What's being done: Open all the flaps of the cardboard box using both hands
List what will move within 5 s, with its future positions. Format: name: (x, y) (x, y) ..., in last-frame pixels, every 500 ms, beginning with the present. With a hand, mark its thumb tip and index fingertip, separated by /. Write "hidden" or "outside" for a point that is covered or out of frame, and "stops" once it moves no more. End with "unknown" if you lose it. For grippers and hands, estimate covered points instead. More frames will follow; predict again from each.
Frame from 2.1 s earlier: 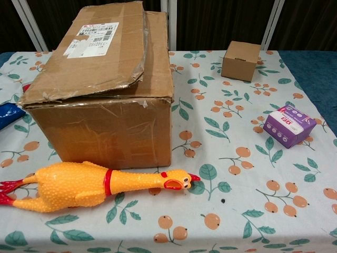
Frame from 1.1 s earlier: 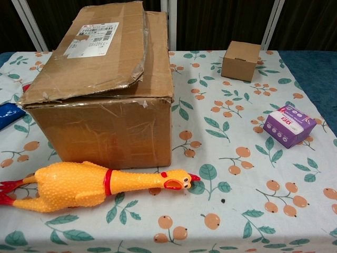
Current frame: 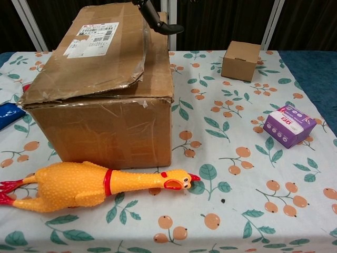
large cardboard box: (104, 87) (104, 87) (104, 86) (101, 85) (97, 83) (99, 83) (101, 86) stops
left robot hand: (183, 29)/(194, 1) (166, 30)/(171, 37) (145, 31)/(145, 39) (131, 4)/(125, 16) outside outside outside outside outside outside outside
right robot hand: outside outside outside outside outside outside outside outside outside (74, 44)/(42, 47) (71, 50)/(56, 66)

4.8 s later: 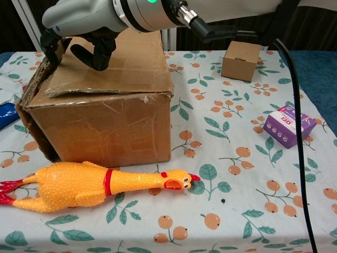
large cardboard box: (102, 86) (102, 86) (105, 86) (108, 85) (108, 85) (110, 85) stops
left robot hand: outside outside outside outside outside outside outside outside (42, 25)/(40, 0) (103, 51)/(108, 0) (98, 24)/(103, 0)
right robot hand: (72, 47)/(56, 65) (71, 55)/(55, 69) (68, 47)/(59, 64) (78, 20)/(74, 32) (91, 0)/(87, 5) outside outside outside outside outside outside

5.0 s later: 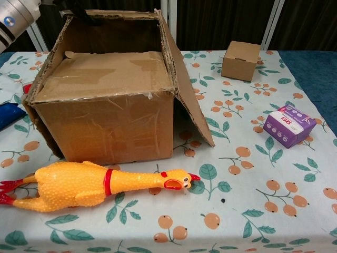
large cardboard box: (111, 87) (111, 85) (111, 85) (111, 86) (111, 87) (111, 87) (110, 88) (109, 89) (106, 86) (107, 92) (112, 104)
left robot hand: (98, 24)/(103, 0) outside outside outside outside (131, 6)/(127, 32) (129, 9)/(125, 52) (128, 0)/(125, 47) outside outside (108, 0)/(106, 21)

